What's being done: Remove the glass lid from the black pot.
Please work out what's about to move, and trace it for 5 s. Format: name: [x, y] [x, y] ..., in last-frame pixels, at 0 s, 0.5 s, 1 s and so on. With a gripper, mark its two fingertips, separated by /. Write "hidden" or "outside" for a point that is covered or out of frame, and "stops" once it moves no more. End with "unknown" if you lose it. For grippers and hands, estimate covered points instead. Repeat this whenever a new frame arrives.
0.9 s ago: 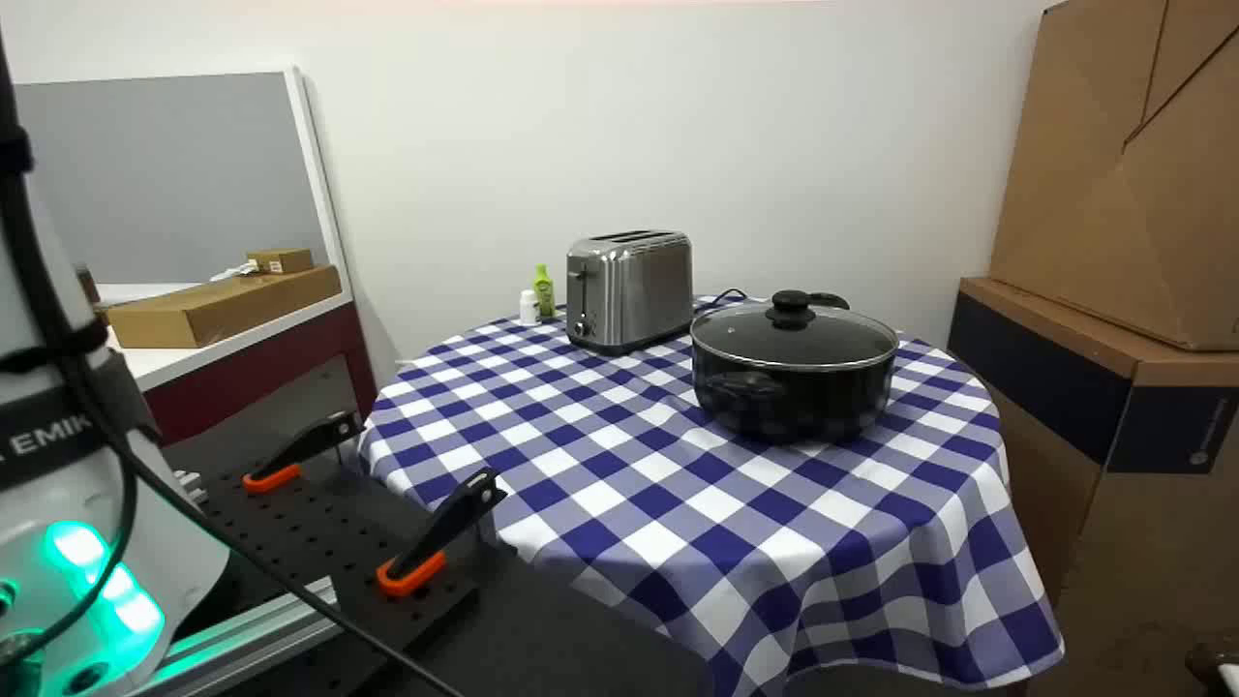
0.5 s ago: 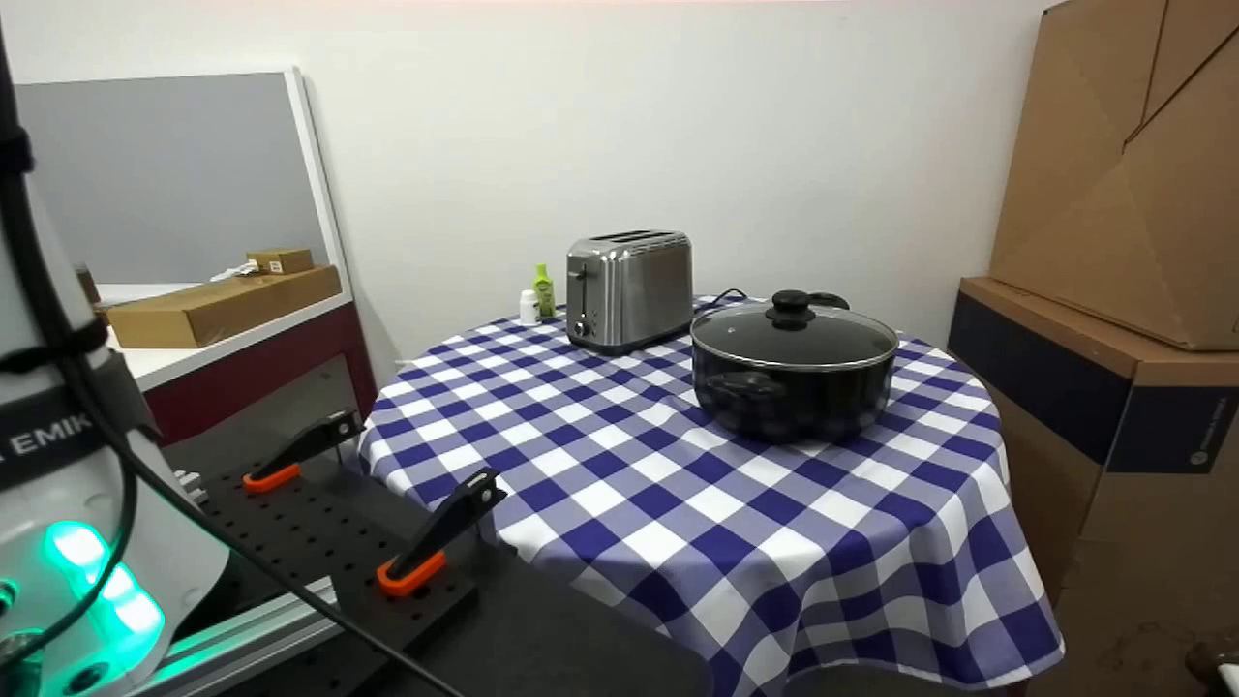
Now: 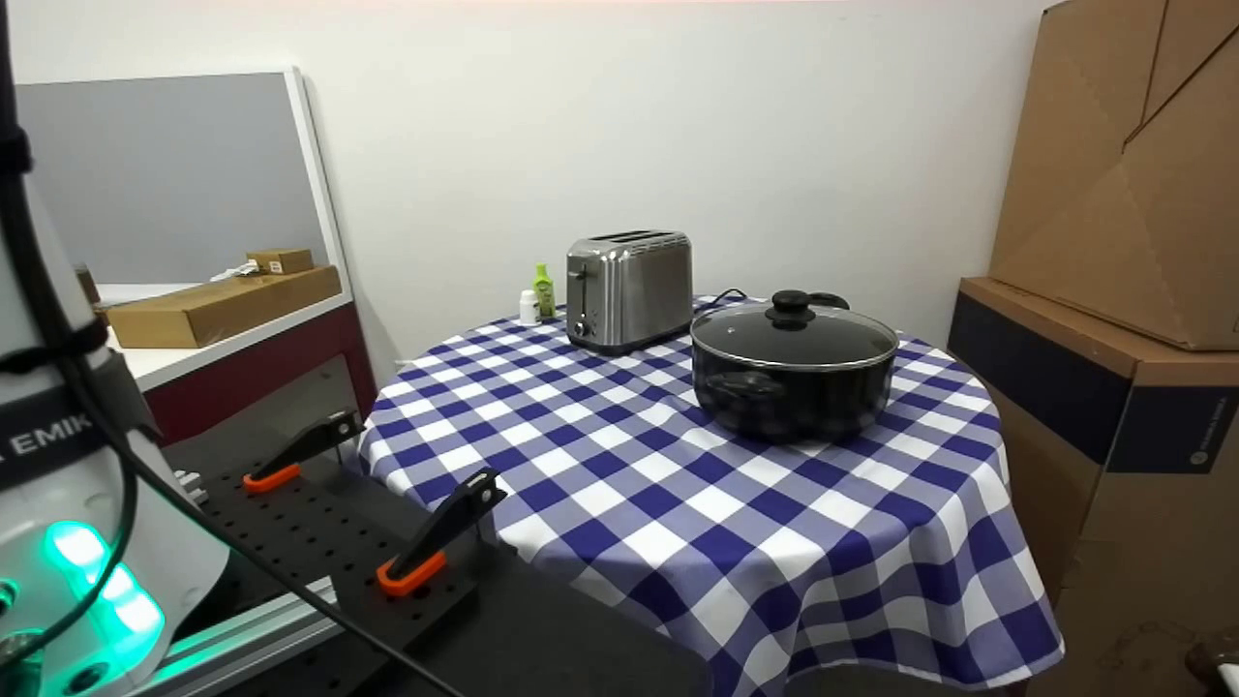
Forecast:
glass lid with black knob: [794, 335] [794, 335] [794, 335] [794, 335] [794, 335] [794, 335] [794, 335] [794, 335] [794, 335] [797, 335] [798, 301]
gripper: outside [857, 2]/[756, 55] [884, 82]/[791, 119] [869, 154]/[787, 178] [851, 217]/[776, 231] [842, 250]/[769, 261] [830, 262]/[762, 270] [829, 282]/[761, 289] [822, 298]/[766, 302] [812, 303]/[777, 306] [815, 273]/[778, 277]

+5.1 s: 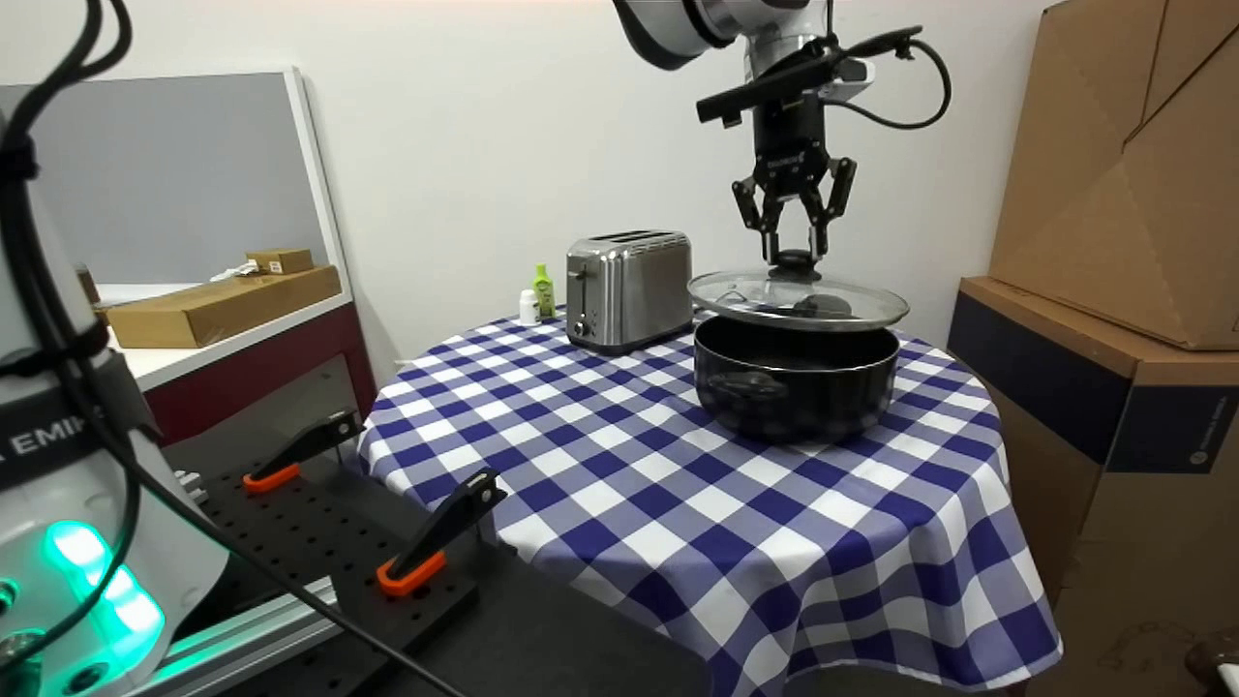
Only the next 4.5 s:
glass lid with black knob: [798, 296] [733, 204] [653, 164] [554, 203] [561, 283] [569, 362] [569, 403] [564, 432] stops
gripper: [816, 261]/[778, 265] [789, 149]/[745, 160] [654, 103]/[613, 119] [573, 165]/[537, 179] [589, 258]/[555, 271] [586, 326]/[553, 335] [588, 364]/[554, 372] [581, 395]/[547, 404] [594, 383]/[530, 390] [611, 311]/[547, 309]

